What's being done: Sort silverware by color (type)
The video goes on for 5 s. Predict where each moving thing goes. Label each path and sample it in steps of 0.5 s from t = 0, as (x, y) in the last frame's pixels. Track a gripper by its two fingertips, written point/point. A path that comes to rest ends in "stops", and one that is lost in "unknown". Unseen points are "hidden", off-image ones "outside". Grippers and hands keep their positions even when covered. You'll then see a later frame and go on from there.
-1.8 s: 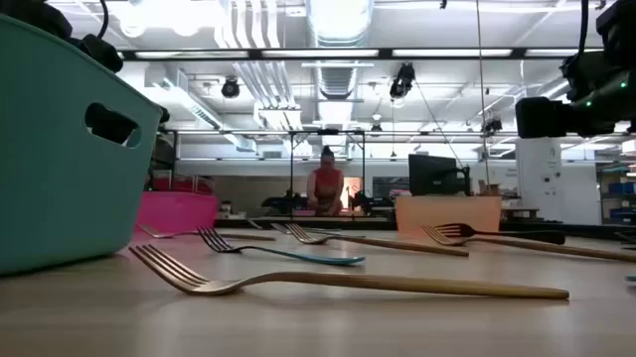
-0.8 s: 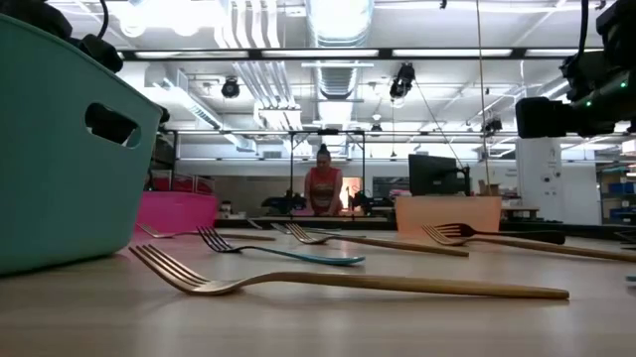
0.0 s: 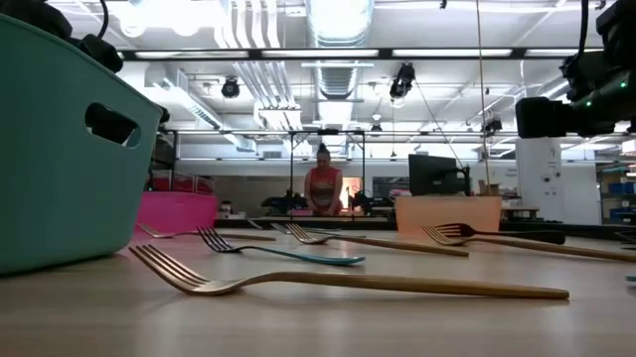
robot's left gripper: (166, 117)/(165, 115) (166, 117)/(165, 115) (166, 117)/(165, 115) (166, 117)/(165, 115) (166, 117)/(165, 115) (166, 117)/(165, 115) (173, 99)/(173, 94) (172, 58)/(171, 54) (165, 33)/(165, 29) (161, 20)/(160, 16) (184, 5)/(184, 1)
robot's right gripper: (540, 133)/(554, 130) (540, 133)/(554, 130) (540, 133)/(554, 130) (540, 133)/(553, 130) (540, 133)/(554, 130) (540, 133)/(553, 130) (540, 134)/(554, 131) (540, 134)/(554, 131) (536, 134)/(549, 131) (475, 97)/(482, 102) (421, 52)/(426, 58)

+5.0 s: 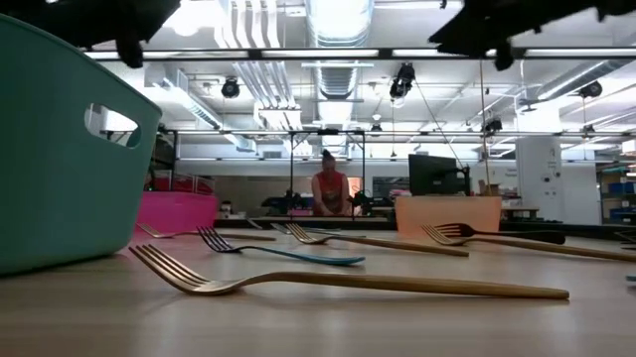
gold fork: (532, 245) (532, 245) (532, 245) (532, 245) (532, 245) (532, 245) (529, 245) (475, 216) (412, 169) (415, 136) (443, 148)
robot's left gripper: (184, 5)/(184, 1) (219, 17)/(220, 16) (218, 24)/(219, 23) stops
robot's right gripper: (421, 52)/(426, 58) (397, 62)/(404, 67) (379, 91)/(388, 97) (435, 143)/(448, 149) (475, 198)/(489, 197) (478, 248)/(489, 244) (482, 258)/(483, 258) (423, 210)/(423, 210) (370, 161)/(371, 161) (390, 135)/(390, 135) (429, 154)/(429, 154)

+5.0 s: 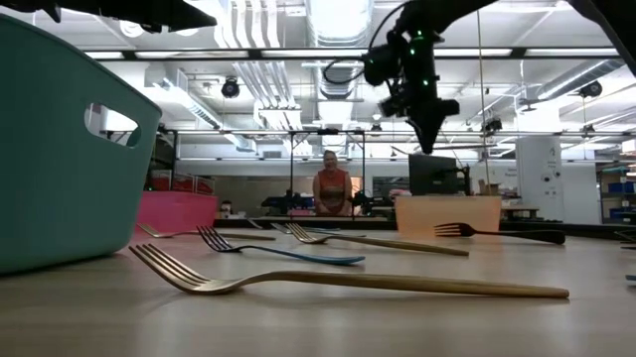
gold fork: (443, 148) (451, 170) (458, 191) hidden hidden hidden hidden hidden hidden hidden hidden
robot's left gripper: (215, 22)/(216, 21) (215, 22)/(216, 22) (215, 23)/(216, 23) (215, 24)/(216, 24) (214, 32)/(215, 32) (224, 48)/(225, 45) (232, 61)/(231, 57) (279, 70)/(279, 68) (307, 148)/(307, 147) (321, 184)/(320, 183) (324, 204)/(322, 203)
robot's right gripper: (429, 154)/(429, 154) (439, 184)/(439, 184) (445, 201)/(445, 201) (445, 198)/(443, 197) (390, 148)/(391, 148) (374, 110)/(375, 110) (388, 113)/(388, 114) (392, 115)/(391, 115) (389, 77)/(389, 77) (397, 74)/(396, 73) (398, 73)/(398, 73)

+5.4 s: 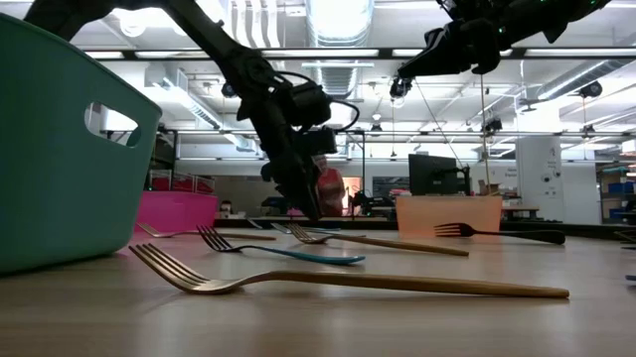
silvery blue fork: (317, 232) (317, 232) (317, 232) (316, 232) (315, 231) (313, 223) (308, 184) (286, 150) (259, 136) (251, 134) (253, 134)
robot's left gripper: (316, 213)/(312, 215) (321, 215)/(317, 217) (310, 226)/(307, 230) (310, 226)/(308, 229) (308, 227)/(307, 229) (306, 228)/(306, 228) (304, 180)/(304, 180) (277, 142)/(277, 142) (243, 133)/(243, 133) stops
robot's right gripper: (398, 73)/(397, 73) (398, 73)/(397, 73) (398, 73)/(397, 73) (398, 74)/(397, 73) (398, 73)/(397, 73) (398, 73)/(397, 73) (395, 83)/(395, 83) (357, 117)/(357, 119) (324, 117)/(326, 125) (289, 110)/(293, 137) (271, 117)/(276, 144)

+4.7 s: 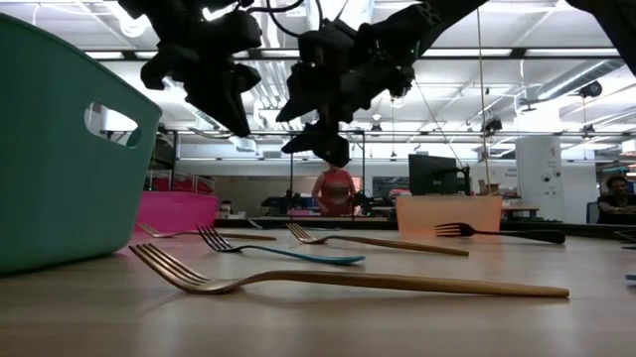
silvery blue fork: (253, 134) (253, 135) (253, 135) (255, 134) (262, 130) (259, 131) (261, 130) (297, 91) (326, 60) hidden hidden
robot's left gripper: (242, 132)/(242, 132) (243, 134)/(243, 134) (242, 134)/(242, 134) (247, 131)/(247, 131) (254, 127)/(254, 127) (254, 127)/(254, 127) (255, 126)/(253, 127) (261, 93)/(256, 92) (245, 5)/outside outside outside
robot's right gripper: (280, 119)/(285, 146) (269, 115)/(273, 141) (269, 119)/(271, 135) (268, 123)/(269, 128) (265, 120)/(267, 130) (267, 129)/(267, 129) (270, 135)/(270, 135) (308, 128)/(308, 128) (333, 43)/(333, 43) outside outside

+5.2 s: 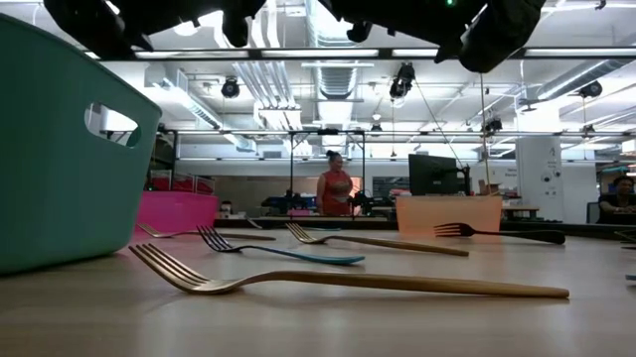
black fork: (500, 234) (500, 234) (500, 234) (500, 234) (500, 234) (500, 234) (500, 234) (500, 234) (498, 234) (490, 231) (477, 221)
robot's left gripper: outside outside outside (269, 85)/(269, 85) (298, 118)/(298, 118) (262, 79)/(262, 79) (254, 52)/(254, 52) (259, 48)/(259, 48) (260, 46)/(260, 46) (261, 43)/(261, 43) (262, 41)/(262, 41)
robot's right gripper: outside outside (286, 24)/(286, 24) (405, 81)/(405, 81) (407, 134)/(407, 134) (447, 180)/(447, 180) (461, 187)/(461, 187) (480, 209)/(485, 208) (462, 228)/(472, 225) (449, 236)/(454, 236) (424, 203)/(424, 203)

